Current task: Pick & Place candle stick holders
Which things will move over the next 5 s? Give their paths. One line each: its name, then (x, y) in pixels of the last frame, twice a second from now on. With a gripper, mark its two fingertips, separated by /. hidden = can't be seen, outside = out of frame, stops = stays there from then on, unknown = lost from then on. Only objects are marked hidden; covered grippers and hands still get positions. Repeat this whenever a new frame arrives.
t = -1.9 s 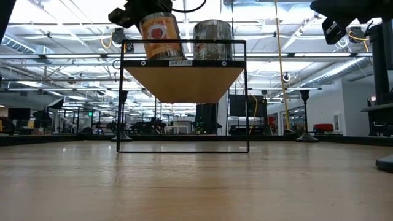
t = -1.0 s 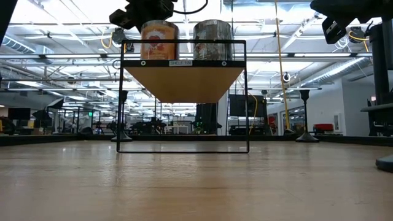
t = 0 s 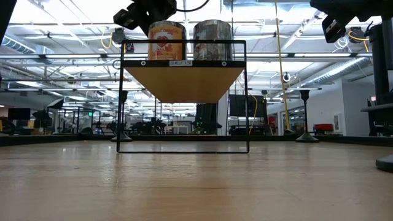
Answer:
robot's left gripper: (150, 42)/(156, 37) (139, 14)/(147, 5) outside (134, 12)/(138, 4) (115, 37)/(116, 29) (106, 58)/(106, 51) (106, 63)/(105, 55) (106, 61)/(106, 54) (108, 57)/(107, 50) stops

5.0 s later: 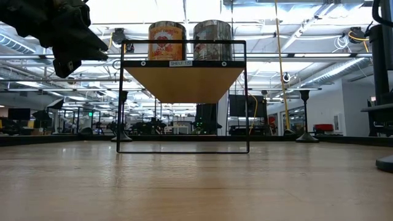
orange-labelled tin can: hidden hidden hidden hidden (371, 18) (321, 17) (270, 16) hidden hidden (204, 51) (203, 52)
robot's left gripper: (108, 57)/(107, 49) (108, 57)/(107, 49) (108, 57)/(107, 49) (108, 57)/(107, 50) (109, 57)/(107, 50) (106, 44)/(101, 37) (105, 55)/(99, 48) (103, 60)/(96, 53) (110, 63)/(105, 58) (112, 65)/(108, 59) (113, 65)/(108, 59)
robot's right gripper: outside outside outside outside (391, 8)/(391, 8) (326, 12)/(326, 12) (278, 16)/(278, 16) (237, 32)/(237, 32) (218, 45)/(218, 45) (211, 45)/(211, 45) (209, 48)/(209, 48)

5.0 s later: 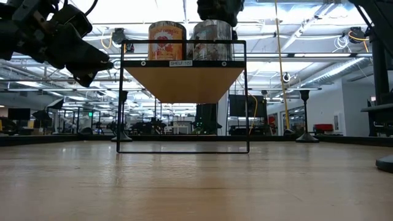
robot's right gripper: (209, 48)/(209, 48) (206, 51)/(206, 51) (202, 48)/(203, 49) (199, 46)/(200, 47) (228, 55)/(228, 55) (222, 65)/(222, 65) (210, 58)/(210, 58) (208, 58)/(208, 58) (251, 38)/(251, 38) (280, 32)/(281, 32) (289, 41)/(294, 41)

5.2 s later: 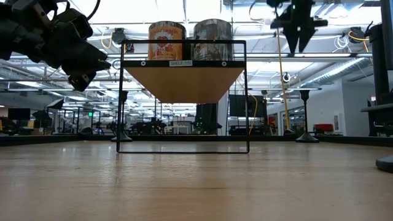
robot's left gripper: (110, 65)/(106, 58) (110, 65)/(106, 58) (111, 66)/(108, 58) (113, 60)/(110, 52) (113, 60)/(110, 52) (113, 60)/(110, 52) (111, 60)/(108, 51) stops
robot's right gripper: (293, 51)/(300, 50) (295, 78)/(305, 77) (295, 78)/(305, 78) (298, 79)/(309, 78) (302, 79)/(313, 78) (303, 79)/(314, 78) (300, 94)/(312, 94) (299, 80)/(310, 81) (304, 82)/(313, 83) (308, 90)/(317, 90) (296, 100)/(305, 102)

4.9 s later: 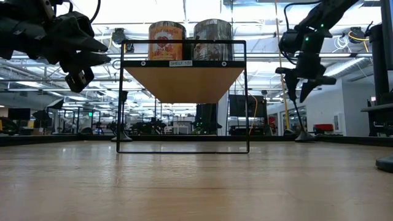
black candlestick holder: (300, 117) (302, 117) (302, 116) (294, 104) (270, 80) (243, 56) (220, 42) (198, 32) (176, 35) (170, 40) (170, 40)
robot's left gripper: (110, 59)/(106, 50) (110, 59)/(106, 50) (110, 58)/(106, 49) (111, 53)/(108, 43) (116, 21)/(111, 11) (127, 6)/outside outside outside (172, 1)/(175, 1) (180, 9)/(182, 8) (188, 20)/(193, 21)
robot's right gripper: (297, 100)/(306, 102) (307, 102)/(309, 102) (309, 98)/(310, 98) (301, 82)/(302, 82) (283, 59)/(284, 59) (263, 37)/(263, 38) (238, 26)/(239, 27) (219, 17)/(219, 18) (197, 19)/(198, 20) (191, 26)/(192, 26) (191, 25)/(192, 26)

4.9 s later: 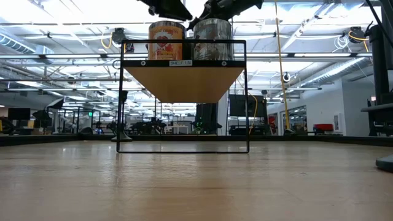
black candlestick holder: (170, 40) (170, 40) (168, 39) (167, 39) (166, 41) (159, 41) hidden hidden hidden hidden hidden
robot's left gripper: (186, 18)/(191, 17) (191, 26)/(195, 28) (191, 33)/(193, 34) (191, 35)/(192, 35) (187, 39)/(187, 40) (178, 34)/(179, 34) (180, 23)/(181, 23) (182, 31)/(183, 31) (177, 44)/(178, 44) (184, 56)/(184, 56) (183, 59)/(184, 59)
robot's right gripper: (191, 26)/(192, 26) (192, 27)/(192, 28) (191, 26)/(191, 26) (188, 21)/(188, 23) (186, 12)/(189, 21) (203, 9)/(206, 16) (232, 20)/(233, 20) (249, 29)/(249, 29) stops

